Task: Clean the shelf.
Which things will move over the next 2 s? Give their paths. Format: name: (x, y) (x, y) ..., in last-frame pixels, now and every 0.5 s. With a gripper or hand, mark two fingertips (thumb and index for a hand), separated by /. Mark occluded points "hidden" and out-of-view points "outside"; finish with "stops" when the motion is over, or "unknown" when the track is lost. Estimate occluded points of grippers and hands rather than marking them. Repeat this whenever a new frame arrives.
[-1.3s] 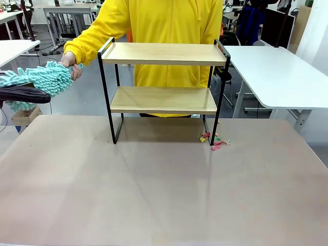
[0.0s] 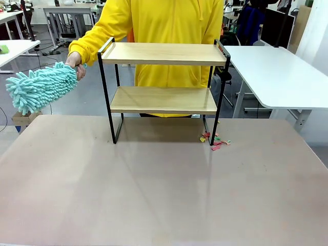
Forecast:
human hand: (69, 68)/(72, 76) (70, 68)/(73, 76) (74, 69)/(77, 77) (76, 70)/(80, 79) outside
robot's left gripper: (1, 44)/outside outside outside stops

